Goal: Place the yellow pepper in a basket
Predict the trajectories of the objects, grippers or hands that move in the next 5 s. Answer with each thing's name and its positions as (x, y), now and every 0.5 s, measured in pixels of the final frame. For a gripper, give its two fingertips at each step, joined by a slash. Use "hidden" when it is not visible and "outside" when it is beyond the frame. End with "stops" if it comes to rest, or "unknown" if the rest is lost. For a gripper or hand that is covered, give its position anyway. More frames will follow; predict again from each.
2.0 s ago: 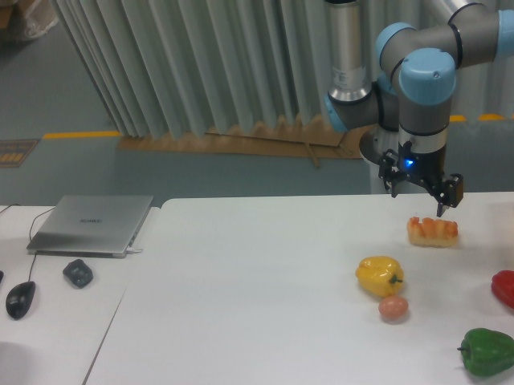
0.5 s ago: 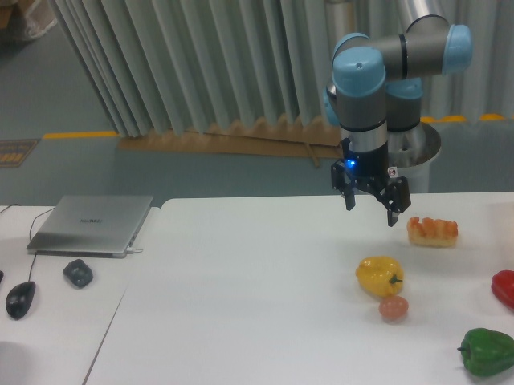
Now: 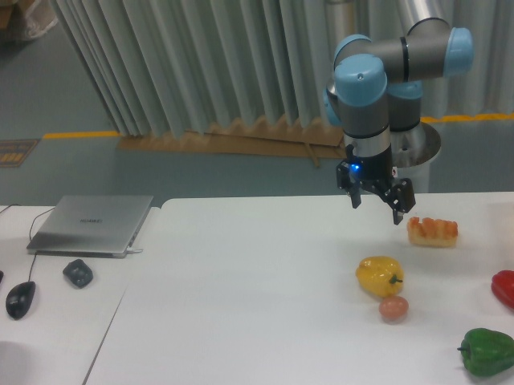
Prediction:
gripper: (410, 219)/(371, 205) (413, 219)/(374, 205) (412, 219)/(373, 205) (410, 220)/(371, 206) (412, 223)/(372, 211) (410, 224)/(371, 211) (413, 225)/(373, 212) (415, 225)/(376, 212) (418, 228)/(383, 211) (431, 241)/(413, 210) (424, 254)/(414, 219)

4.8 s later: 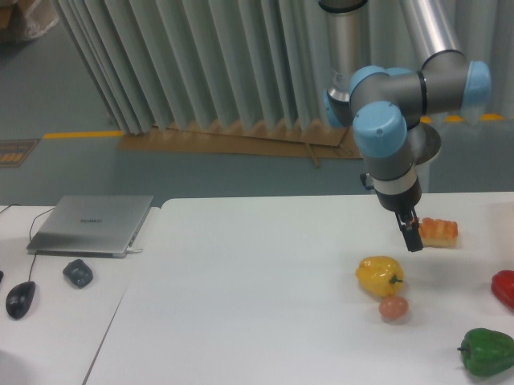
yellow bell pepper: (380, 276) (380, 276) (380, 276) (380, 276) (380, 276) (380, 276) (380, 276) (380, 274) (383, 265) (401, 248) (441, 238)
gripper: (431, 245)/(420, 211) (409, 260)/(398, 227) (409, 265)/(398, 231) (401, 275)/(392, 240) (398, 283)/(389, 248) (399, 286)/(390, 250) (399, 285)/(390, 250) (400, 286)/(391, 254) (400, 273)/(395, 256) (423, 255)/(414, 238) (467, 241)/(454, 224)

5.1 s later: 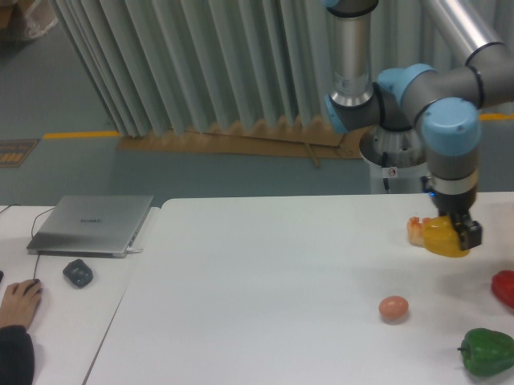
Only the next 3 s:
yellow bell pepper: (446, 237) (496, 227) hidden hidden hidden hidden hidden
gripper: (471, 240)/(458, 223) outside outside outside outside outside outside

